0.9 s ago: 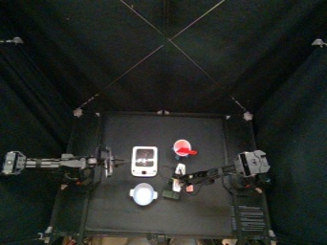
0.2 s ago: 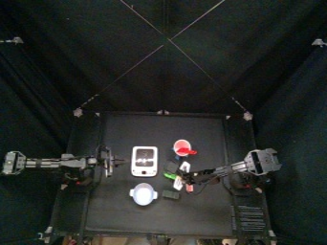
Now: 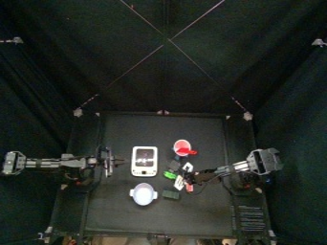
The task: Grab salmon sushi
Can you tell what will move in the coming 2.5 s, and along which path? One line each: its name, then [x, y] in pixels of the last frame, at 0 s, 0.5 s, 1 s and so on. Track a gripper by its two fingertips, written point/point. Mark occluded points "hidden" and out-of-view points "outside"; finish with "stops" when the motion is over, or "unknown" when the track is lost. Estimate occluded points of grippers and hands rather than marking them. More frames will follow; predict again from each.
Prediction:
robot's right gripper: [170, 180]/[175, 170] [176, 181]/[184, 174] [183, 184]/[192, 179] [183, 186]/[192, 181] stops

